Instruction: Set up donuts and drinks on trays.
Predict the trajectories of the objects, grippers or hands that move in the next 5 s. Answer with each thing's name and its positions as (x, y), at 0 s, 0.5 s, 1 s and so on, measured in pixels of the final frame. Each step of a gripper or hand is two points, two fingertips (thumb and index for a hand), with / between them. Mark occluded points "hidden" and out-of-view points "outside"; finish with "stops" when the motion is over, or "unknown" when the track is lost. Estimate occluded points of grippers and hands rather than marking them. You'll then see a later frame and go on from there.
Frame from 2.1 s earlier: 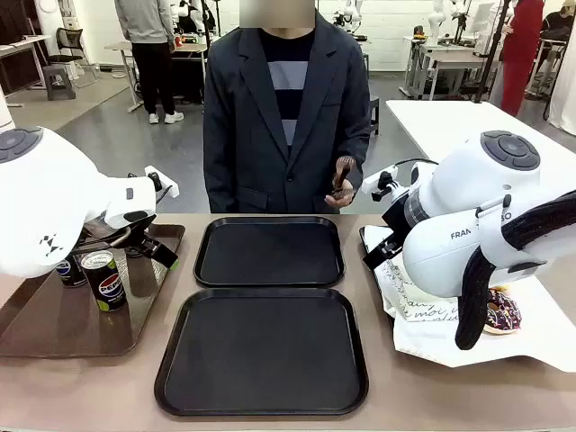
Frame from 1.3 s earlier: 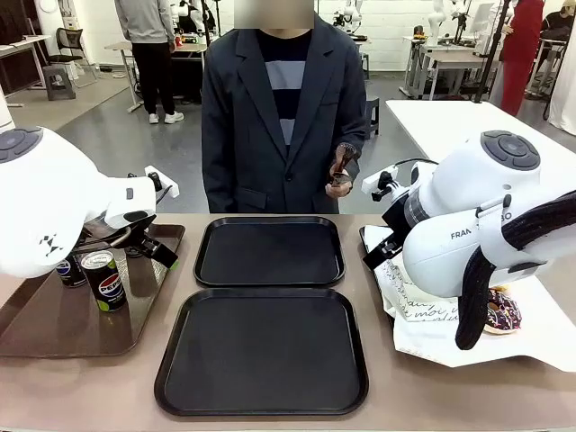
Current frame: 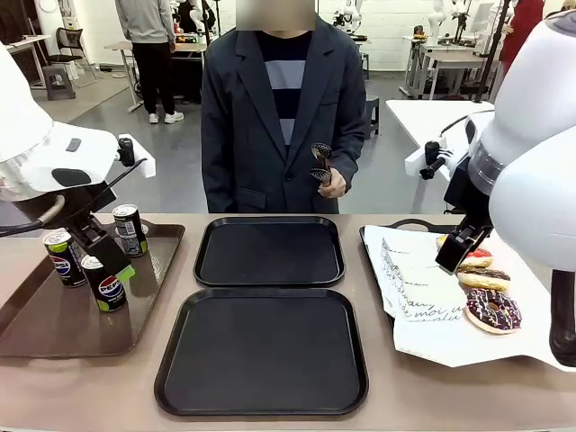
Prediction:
yellow iced donut: (458, 241) (458, 241) (458, 241) (458, 241) (458, 241) (458, 225) (458, 209) (443, 196) (405, 187) (366, 177) (316, 172)
paper donut holder: (409, 253) (409, 253) (409, 253) (409, 253) (409, 253) (409, 253) (409, 253) (390, 247) (342, 231) (295, 215) (275, 201)
metal tongs: (322, 167) (321, 168) (322, 169) (388, 176) (455, 184) (454, 188) (454, 193) (441, 194) (408, 189) (376, 183) (342, 177)
hand on the right: (326, 174)/(320, 189) (326, 174)/(321, 189) (328, 175)/(322, 191) (383, 176)/(390, 189) (438, 177)/(457, 188) (440, 180)/(456, 189) (442, 182)/(455, 190) (434, 183)/(443, 191) (408, 180)/(415, 190) (383, 178)/(387, 190) (354, 172)/(356, 185)
robot's left gripper: (127, 276)/(100, 245) (132, 252)/(108, 239) (47, 174)/(58, 206) outside outside outside outside (27, 137)/outside (74, 204)/(21, 195) (87, 230)/(39, 217) (103, 241)/(58, 230)
robot's right gripper: (480, 236)/(446, 269) (477, 248)/(446, 266) (533, 260)/(523, 236) outside stops

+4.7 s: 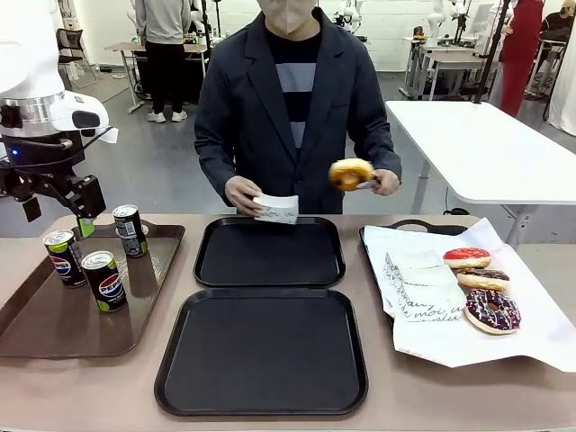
Pepsi can: (104, 281) (104, 281) (104, 281) (104, 281) (103, 278) (102, 274) (101, 271) (72, 226) (65, 218) (145, 220) (170, 223)
yellow iced donut: (351, 174) (293, 171) (279, 181) (289, 197) (296, 215) (302, 234) (308, 252) stops
red iced donut: (468, 258) (468, 258) (468, 258) (468, 258) (468, 258) (468, 258) (468, 258) (468, 258) (468, 258) (468, 258) (462, 243)
paper donut holder: (275, 209) (275, 196) (278, 196) (288, 213) (296, 229) (302, 245) (308, 261) stops
metal tongs: (363, 181) (329, 174) (322, 176) (350, 158) (350, 154) (341, 156) (333, 157) (330, 159) (351, 172) (441, 201) (459, 205)
hand on the left: (261, 192)/(262, 206) (259, 181)/(262, 195) (260, 179)/(263, 192) (268, 195)/(269, 206) outside outside outside outside outside outside outside
hand on the right: (373, 177)/(375, 190) (342, 169)/(343, 182) (332, 166)/(333, 180) (350, 166)/(350, 177) (346, 166)/(346, 178) (336, 167)/(336, 181) (325, 168)/(325, 183) (323, 169)/(323, 184) (349, 176)/(350, 190) (427, 190)/(443, 197) (444, 191)/(462, 197)
robot's left gripper: (86, 233)/(37, 220) (120, 248)/(77, 240) (130, 255)/(87, 250) (123, 264)/(79, 262) (117, 273)/(83, 271) (109, 279)/(89, 278) (112, 275)/(85, 273) (82, 215)/(50, 211) (74, 214)/(42, 209) (160, 220)/(132, 211) (221, 220)/(197, 210)

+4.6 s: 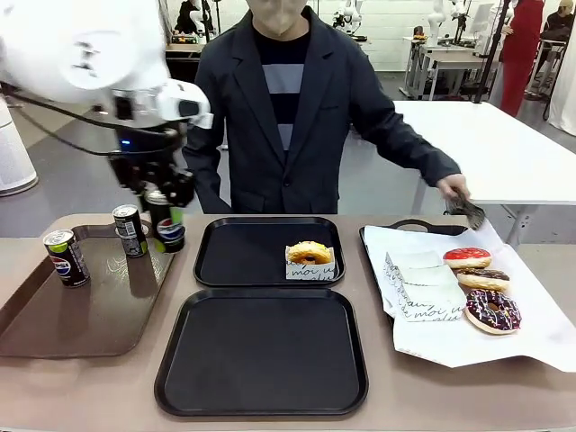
Pepsi can: (166, 220) (171, 223) (177, 226) (167, 229) (151, 236) (158, 233) (189, 225) (186, 223) (174, 223) (162, 222) (180, 228)
red iced donut: (468, 258) (461, 239) (453, 220) (446, 202) (413, 160) (309, 152) (275, 171) (279, 189) (292, 207) (306, 225) (309, 229)
paper donut holder: (417, 268) (417, 268) (417, 268) (417, 268) (369, 201) (264, 193) (268, 190) (280, 201) (293, 217) (307, 233) (310, 236)
metal tongs: (463, 208) (458, 204) (454, 201) (450, 196) (419, 166) (340, 163) (319, 168) (321, 162) (329, 152) (337, 143) (336, 145)
hand on the left: outside outside outside (394, 256)/(392, 272) (351, 193)/(347, 210) (251, 176)/(249, 193) (252, 171)/(254, 188) outside outside outside outside
hand on the right: (445, 193)/(464, 199) (444, 191)/(461, 197) (442, 188)/(458, 194) (439, 184)/(454, 190) (423, 164)/(425, 175) (350, 159)/(350, 174) (326, 161)/(324, 174) (325, 161)/(322, 174) (329, 161)/(326, 174) (334, 161)/(330, 173) (334, 162)/(331, 174)
robot's left gripper: (179, 219)/(153, 210) (228, 222)/(205, 212) (238, 225)/(215, 216) (176, 227)/(151, 218) (158, 234)/(132, 224) (166, 232)/(140, 223) (198, 222)/(172, 215) (232, 221)/(209, 217) (153, 211)/(125, 205) (140, 218)/(112, 213) (235, 228)/(212, 221)

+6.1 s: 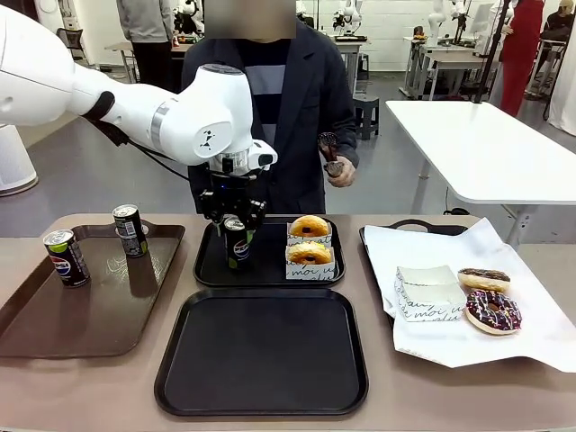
chocolate iced donut: (483, 279) (485, 281) (486, 282) (483, 275) (464, 234) (436, 204) (415, 188) (410, 175) (409, 171) (362, 157) (283, 148)
paper donut holder: (426, 284) (426, 284) (426, 284) (426, 284) (426, 284) (426, 284) (426, 284) (426, 277) (426, 239) (294, 183) (266, 181)
metal tongs: (330, 156) (392, 189) (453, 223) (497, 245) (469, 218) (427, 199) (398, 189) (393, 180) (393, 177) (362, 169) (317, 158)
hand on the left: outside outside outside outside outside outside (332, 213)/(327, 221) (411, 249)/(399, 256) (404, 229)/(399, 251) (277, 170)/(276, 185) (250, 163)/(253, 176)
hand on the right: (330, 165)/(330, 178) (387, 189)/(398, 200) (443, 213)/(467, 223) (483, 228)/(514, 236) (457, 209)/(480, 214) (414, 194)/(428, 202) (383, 183)/(391, 198) (380, 174)/(385, 189) (379, 172)/(385, 187) (356, 169)/(356, 181) (326, 153)/(322, 166)
robot's left gripper: (253, 240)/(220, 232) (257, 219)/(219, 211) (225, 223)/(183, 213) (195, 243)/(151, 233) (166, 220)/(122, 213) (59, 209)/(6, 208) (65, 212)/(14, 212) (74, 223)/(26, 222) (74, 232)/(30, 232) (84, 251)/(41, 251) (86, 253)/(47, 253)

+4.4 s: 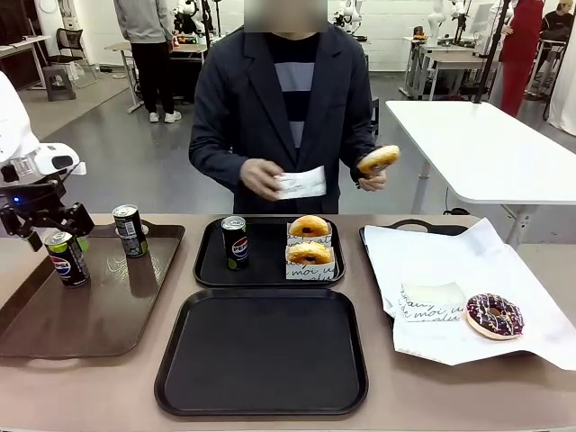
Pepsi can: (67, 258) (67, 258) (67, 258) (68, 257) (44, 234) (4, 225) (5, 227) (22, 235) (63, 255) (104, 274) (155, 273)
chocolate iced donut: (378, 159) (298, 150) (272, 150) (265, 149) (275, 189) (323, 349) (315, 363) stops
paper donut holder: (300, 184) (272, 181) (267, 173) (265, 161) (272, 209) (320, 363) (318, 372) stops
metal tongs: (371, 171) (326, 161) (317, 152) (317, 138) (351, 146) (352, 156) (348, 155) (338, 155) (327, 156) (329, 156) (363, 161)
hand on the left: (283, 171)/(281, 187) (256, 164)/(258, 178) (248, 160)/(255, 173) (243, 154)/(252, 165) (242, 191)/(250, 212) (295, 330)/(292, 367) (283, 326)/(275, 367) (216, 189)/(212, 203) outside (243, 184)/(239, 195) (324, 181)/(319, 193)
hand on the right: (362, 172)/(363, 184) (332, 156)/(329, 169) (324, 147)/(320, 162) (328, 137)/(325, 157) (352, 155)/(347, 168) (347, 158)/(347, 171) (344, 158)/(343, 172) (334, 163)/(332, 179) (324, 163)/(320, 180) (325, 164)/(321, 179) (353, 162)/(355, 178)
robot's left gripper: (83, 248)/(40, 248) (86, 254)/(45, 254) (74, 254)/(64, 254) (73, 254)/(65, 254) (57, 228)/(29, 227) (11, 213)/outside (12, 215)/outside (18, 219)/outside (78, 248)/(50, 241) (119, 275)/(95, 262) (169, 273)/(147, 258)

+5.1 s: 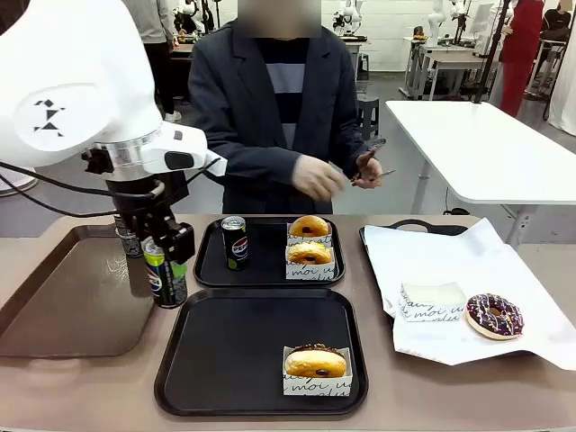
Pepsi can: (166, 272) (166, 274) (187, 289) (237, 302) (229, 309) (223, 316) (217, 323) (212, 328) stops
chocolate sprinkled donut: (495, 316) (495, 316) (495, 316) (495, 316) (496, 318) (486, 303) (471, 277) (438, 245) (336, 190) (276, 155) (280, 154)
paper donut holder: (432, 302) (432, 302) (411, 235) (273, 174) (270, 161) (269, 158) (270, 161) (271, 165) (275, 169) (278, 169) (284, 168)
metal tongs: (371, 163) (390, 165) (395, 167) (408, 190) (455, 239) (468, 253) (457, 242) (435, 225) (365, 178) (326, 150) (370, 137)
hand on the left: (344, 180)/(338, 193) (429, 305)/(418, 315) (399, 225)/(396, 242) (252, 161)/(255, 174) (249, 151)/(259, 166) (248, 148)/(260, 164) (249, 150)/(260, 167) (250, 153)/(261, 169) (256, 155)/(264, 171) (260, 156)/(266, 171) (264, 160)/(269, 174)
hand on the right: (360, 161)/(364, 177) (375, 160)/(383, 177) (380, 161)/(385, 179) (391, 179)/(404, 198) (430, 221)/(451, 233) (442, 234)/(465, 244) (437, 228)/(457, 239) (422, 214)/(438, 226) (368, 170)/(374, 184) (337, 145)/(337, 159) (355, 155)/(352, 165)
robot's left gripper: (178, 272)/(156, 257) (180, 274)/(158, 259) (196, 287)/(175, 270) (249, 304)/(228, 288) (248, 309)/(227, 293) (234, 322)/(214, 306) (234, 332)/(205, 306) (234, 302)/(199, 276) (215, 289)/(170, 269) (214, 290)/(169, 269) (211, 284)/(164, 266)

